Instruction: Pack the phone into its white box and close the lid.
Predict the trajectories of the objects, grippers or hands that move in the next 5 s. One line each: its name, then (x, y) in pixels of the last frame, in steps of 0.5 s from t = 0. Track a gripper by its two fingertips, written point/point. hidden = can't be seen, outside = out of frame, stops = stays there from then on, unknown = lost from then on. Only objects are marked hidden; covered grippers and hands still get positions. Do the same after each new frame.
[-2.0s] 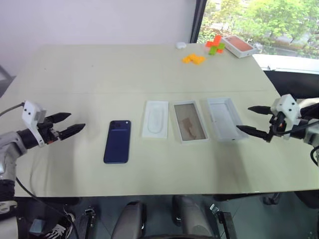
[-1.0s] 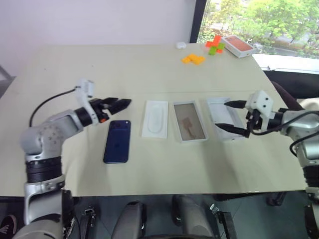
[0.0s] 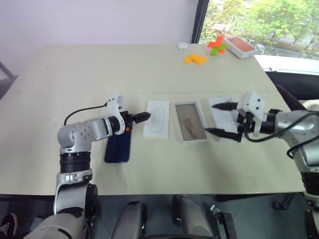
white insert tray: (156, 119) (156, 119) (159, 116) (165, 112) (171, 107) (165, 110) (162, 112) (159, 114) (146, 105) (148, 101) (150, 93)
white box base with brown interior: (190, 122) (190, 122) (190, 122) (190, 122) (190, 122) (190, 122) (190, 122) (190, 122) (192, 122) (189, 125) (174, 131)
left gripper: (151, 115)/(144, 118) (156, 112)/(147, 116) (159, 110)/(151, 114) (160, 108)/(156, 111) (162, 107)/(160, 109) (157, 109)/(155, 111) (153, 110)/(151, 112) (150, 112)/(148, 114) (136, 104)/(134, 106) (138, 101)/(136, 103) (140, 93)/(138, 95)
right gripper: (204, 129)/(211, 107) (200, 137)/(206, 115) (203, 139)/(209, 118) (209, 141)/(215, 119) (215, 142)/(221, 121) (211, 144)/(217, 123) (203, 144)/(210, 123) (196, 144)/(202, 124) (188, 146)/(192, 132) (184, 145)/(185, 142) (170, 153)/(171, 149)

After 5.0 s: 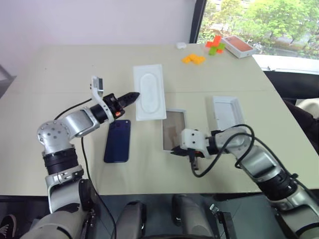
white insert tray: (150, 93) (153, 107) (172, 118) (178, 130) (178, 130) (177, 132) (175, 132) (176, 132) (177, 132) (171, 133) (172, 136)
left gripper: (140, 93)/(138, 95) (143, 107)/(141, 109) (162, 117)/(160, 119) (169, 128)/(166, 130) (179, 123)/(167, 129) (173, 123)/(163, 128) (150, 116)/(142, 115) (135, 114)/(127, 106) (135, 117)/(127, 108) stops
right gripper: (170, 153)/(171, 149) (169, 155)/(171, 130) (205, 142)/(211, 120) (206, 140)/(213, 118) (205, 140)/(213, 118) (200, 136)/(207, 115) (183, 125)/(188, 112) (175, 121)/(176, 119) (180, 130)/(181, 128) (163, 135)/(164, 133) (167, 152)/(168, 150)

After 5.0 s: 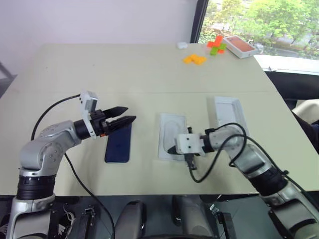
dark blue phone: (118, 141) (118, 141) (118, 141) (118, 141) (118, 141) (118, 141) (117, 141) (117, 140) (117, 139) (116, 142) (128, 132)
left gripper: (136, 117)/(128, 108) (134, 118)/(126, 110) (123, 121)/(114, 115) (106, 123)/(98, 122) (108, 132)/(101, 134) (113, 137)/(105, 141) (116, 135)/(107, 140) (119, 133)/(109, 139) (121, 136)/(113, 141) (118, 144)/(115, 146) (129, 135)/(126, 137)
right gripper: (167, 152)/(168, 150) (167, 141)/(168, 139) (162, 122)/(166, 109) (148, 123)/(149, 119) (136, 131)/(136, 128) (130, 137)/(131, 134) (130, 136)/(130, 134) (129, 135)/(130, 133) (130, 134)/(131, 132) (133, 132)/(133, 129) (155, 123)/(160, 106)

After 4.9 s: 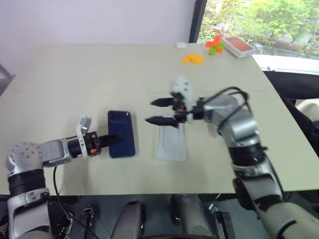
dark blue phone: (121, 134) (155, 126) (165, 130) (173, 137) (173, 140) stops
white box lid with phone picture: (230, 118) (230, 118) (230, 118) (230, 118) (230, 118) (230, 118) (230, 118) (230, 118) (225, 113) (179, 72) (154, 106)
left gripper: (123, 136)/(120, 138) (156, 130)/(153, 132) (168, 133)/(165, 135) (181, 134)/(169, 138) (173, 137)/(162, 140) (159, 133)/(151, 134) (155, 123)/(145, 111) (158, 123)/(148, 107) (151, 131)/(144, 113) (138, 124)/(130, 109) (131, 117)/(123, 105)
right gripper: (145, 119)/(150, 103) (194, 137)/(200, 118) (200, 136)/(207, 118) (195, 134)/(203, 115) (194, 133)/(202, 114) (195, 129)/(204, 111) (203, 119)/(214, 114) (208, 122)/(218, 120) (209, 117)/(214, 118) (175, 77)/(179, 80) (152, 106)/(155, 109)

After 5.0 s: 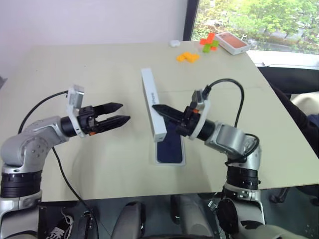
white box lid with phone picture: (154, 106) (148, 121) (146, 128) (145, 128) (149, 128) (154, 128) (162, 129) (160, 136) (160, 136) (160, 136) (166, 137)
left gripper: (131, 117)/(123, 105) (131, 120)/(123, 108) (129, 120)/(122, 119) (128, 122)/(122, 124) (141, 128)/(134, 129) (148, 128)/(142, 130) (159, 130)/(152, 131) (158, 127)/(151, 128) (139, 123)/(134, 125) (143, 130)/(139, 131) (152, 138)/(148, 139)
right gripper: (152, 106)/(155, 109) (146, 121)/(149, 123) (142, 128)/(146, 130) (142, 124)/(147, 129) (146, 123)/(154, 130) (159, 125)/(163, 132) (185, 131)/(194, 116) (182, 133)/(192, 116) (180, 131)/(186, 117) (179, 129)/(181, 127) (182, 132)/(184, 130)

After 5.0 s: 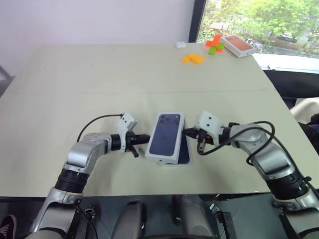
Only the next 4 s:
white box lid with phone picture: (166, 137) (178, 138) (178, 139) (177, 139) (179, 140) (180, 143) (179, 145) (178, 148) (177, 148)
left gripper: (152, 138)/(148, 139) (161, 142)/(157, 143) (161, 143)/(157, 144) (159, 136)/(156, 137) (162, 143)/(159, 143) (164, 144)/(161, 145) (166, 137)/(163, 138) (168, 129)/(165, 130) (167, 129)/(164, 130)
right gripper: (182, 132)/(184, 130) (190, 134)/(192, 132) (191, 138)/(193, 136) (192, 136)/(194, 135) (193, 140)/(195, 138) (193, 143)/(194, 141) (189, 136)/(191, 135) (186, 129)/(188, 128) (183, 131)/(185, 129)

